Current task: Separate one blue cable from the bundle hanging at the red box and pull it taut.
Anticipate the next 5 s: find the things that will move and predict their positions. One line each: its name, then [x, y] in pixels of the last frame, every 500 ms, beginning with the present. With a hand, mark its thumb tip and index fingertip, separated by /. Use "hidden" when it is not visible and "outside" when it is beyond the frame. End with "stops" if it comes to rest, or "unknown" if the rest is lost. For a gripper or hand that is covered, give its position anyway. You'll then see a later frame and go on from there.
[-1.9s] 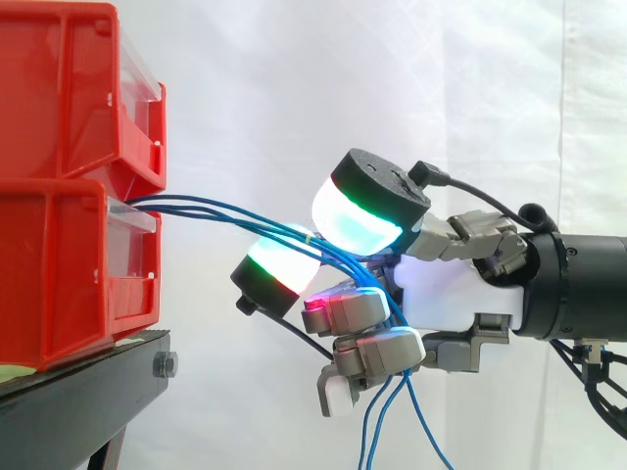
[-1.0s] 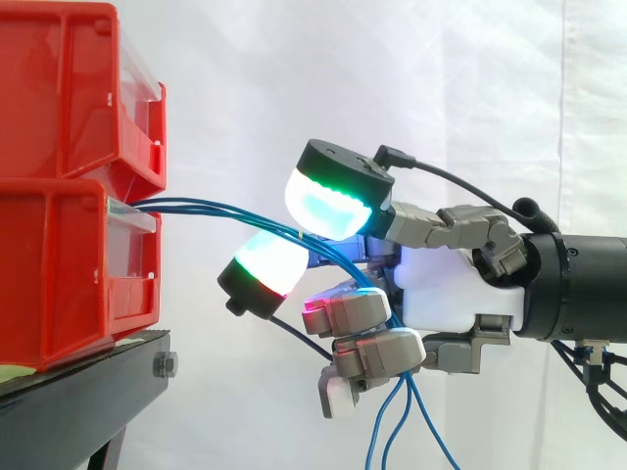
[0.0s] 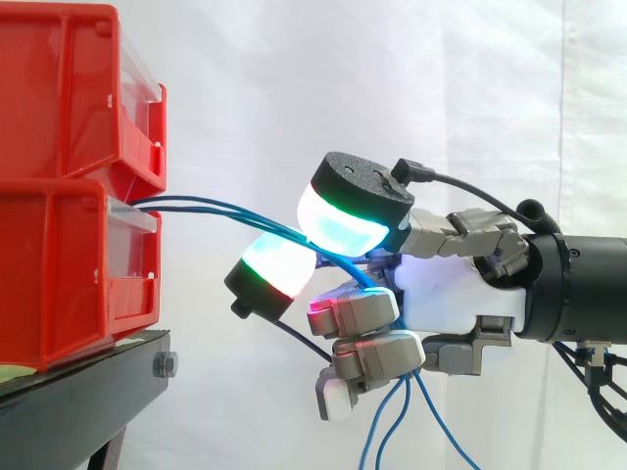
blue cable: [344, 262] [344, 260] [345, 261] [343, 264] [336, 269] [342, 271] [347, 274] [347, 277] [347, 279] [345, 279] [337, 276]
blue cable: [339, 262] [338, 260] [339, 261] [337, 264] [332, 271] [337, 272] [341, 274] [342, 278] [343, 282] stops
blue cable: [350, 269] [348, 266] [346, 266] [342, 267] [331, 270] [337, 271] [341, 273] [340, 275] stops
five-fingered robot hand with glowing fingertips: [326, 246]/[297, 237] [326, 241]/[296, 237] [333, 248]/[296, 238] [335, 262]/[296, 240] [334, 276]/[295, 241] [330, 263]/[297, 240] [328, 255]/[299, 240] [331, 260]/[298, 242] [333, 266]/[298, 244] [329, 268]/[293, 243] [326, 264]/[291, 241]

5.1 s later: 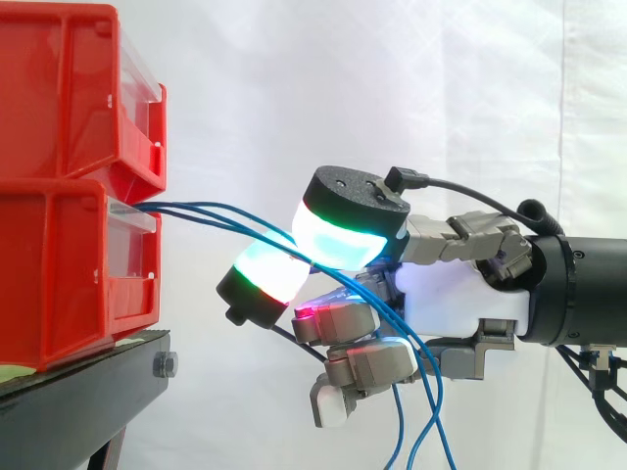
blue cable: [335, 275] [328, 273] [327, 271] [322, 267] [321, 264] [324, 261] [336, 261] [351, 262] [356, 255] [345, 236] [353, 250]
blue cable: [347, 281] [344, 280] [341, 288] [310, 305] [271, 315] [262, 317] stops
blue cable: [338, 277] [337, 276] [333, 284] [306, 302] [277, 317] [268, 320] stops
five-fingered robot hand with glowing fingertips: [325, 262]/[291, 241] [322, 261]/[289, 240] [326, 274]/[290, 242] [335, 293]/[291, 240] [338, 287]/[291, 236] [326, 251]/[291, 236] [324, 244]/[295, 234] [324, 239]/[299, 231] [326, 230]/[302, 223] [329, 216]/[302, 207] [332, 226]/[306, 216]

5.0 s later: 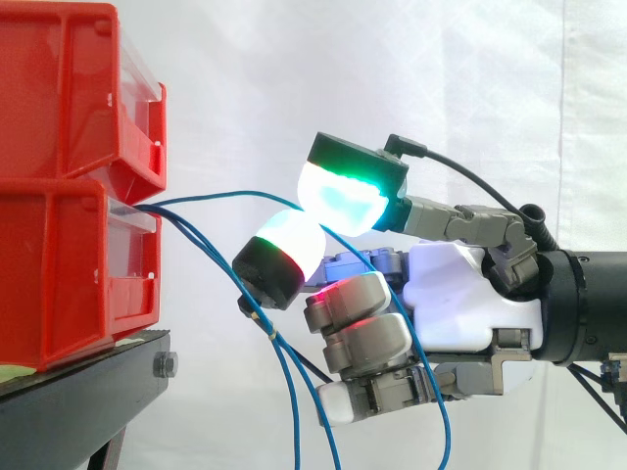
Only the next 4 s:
blue cable: [353, 250] [361, 253] [369, 256] [385, 247] [404, 231] stops
five-fingered robot hand with glowing fingertips: [332, 226]/[306, 216] [347, 236]/[320, 228] [361, 246]/[335, 240] [397, 249]/[370, 243] [439, 246]/[410, 238] stops

